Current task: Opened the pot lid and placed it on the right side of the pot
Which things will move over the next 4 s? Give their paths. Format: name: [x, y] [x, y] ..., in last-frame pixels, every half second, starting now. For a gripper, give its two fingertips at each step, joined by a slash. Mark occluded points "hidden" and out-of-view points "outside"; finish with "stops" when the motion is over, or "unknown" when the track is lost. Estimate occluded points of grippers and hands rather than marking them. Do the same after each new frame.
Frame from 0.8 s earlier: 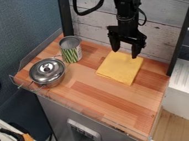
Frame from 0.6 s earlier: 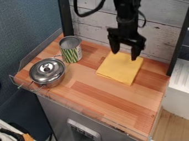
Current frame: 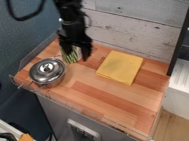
steel pot lid: [47, 70] [47, 70] [47, 70] [47, 70] [58, 64] [72, 63] [91, 87] [92, 90] [93, 92]
black robot gripper: [68, 55]/[85, 61] [40, 57]/[57, 62] [41, 64]/[52, 67] [41, 70]/[47, 71] [51, 65]/[57, 66] [65, 63]/[71, 65] [85, 86]/[91, 88] [84, 86]/[92, 89] [83, 85]/[92, 89]

